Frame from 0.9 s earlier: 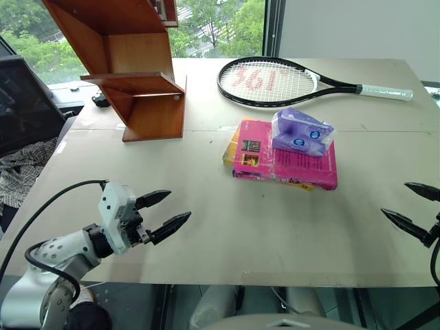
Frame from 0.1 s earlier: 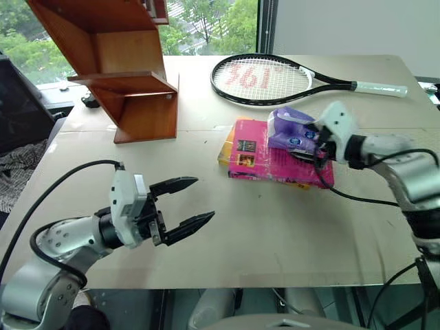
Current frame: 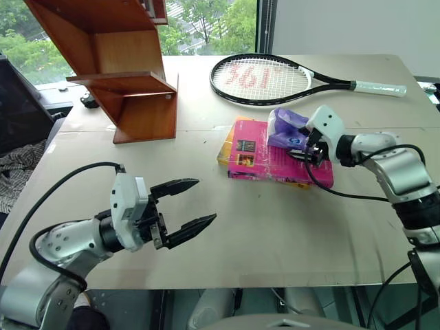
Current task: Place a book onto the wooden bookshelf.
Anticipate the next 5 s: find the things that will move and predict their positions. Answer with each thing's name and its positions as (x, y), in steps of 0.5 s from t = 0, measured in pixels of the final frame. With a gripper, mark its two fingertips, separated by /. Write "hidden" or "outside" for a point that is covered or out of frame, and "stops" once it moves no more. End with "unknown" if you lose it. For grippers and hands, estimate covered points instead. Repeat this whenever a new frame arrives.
purple tissue pack: (296, 130) (316, 128) (379, 153) (378, 164) (380, 164) (381, 164) (386, 168) (383, 169) (384, 171) (387, 172) (384, 170)
pink book: (280, 153) (281, 152) (277, 151) (276, 151) (268, 151) (256, 151) (255, 151) (255, 152) (258, 151) (255, 137) (223, 69)
left gripper: (200, 181)/(217, 214) (205, 180)/(223, 216) (227, 179)/(239, 221) (221, 181)/(235, 218) (206, 189)/(223, 220) (196, 196)/(215, 218) (203, 188)/(218, 196) (230, 153)/(231, 174) (240, 156)/(240, 177) (240, 141)/(238, 158) (209, 77)/(204, 97)
right gripper: (298, 129)/(286, 152) (318, 137)/(312, 145) (378, 156)/(369, 164) (365, 143)/(349, 157) (333, 155)/(326, 163) (309, 163)/(307, 170) (327, 166)/(319, 185) (348, 175)/(337, 214) (352, 171)/(338, 210) (351, 163)/(334, 202) (346, 139)/(329, 177)

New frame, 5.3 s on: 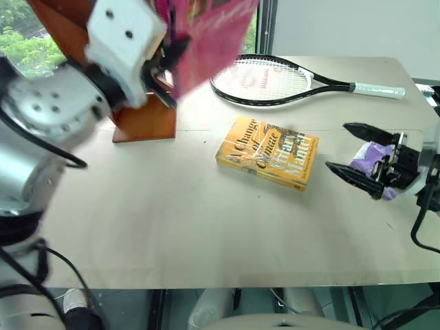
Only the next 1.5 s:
purple tissue pack: (382, 169) (376, 165) (368, 160) (374, 164)
pink book: (203, 29) (148, 36) (106, 65) (101, 64)
left gripper: (190, 38)/(183, 60) (144, 15)/(142, 49) (117, 15)/(119, 67) (168, 63)/(186, 106)
right gripper: (342, 125)/(325, 162) (352, 103)/(331, 145) (360, 91)/(338, 139) (356, 86)/(337, 130)

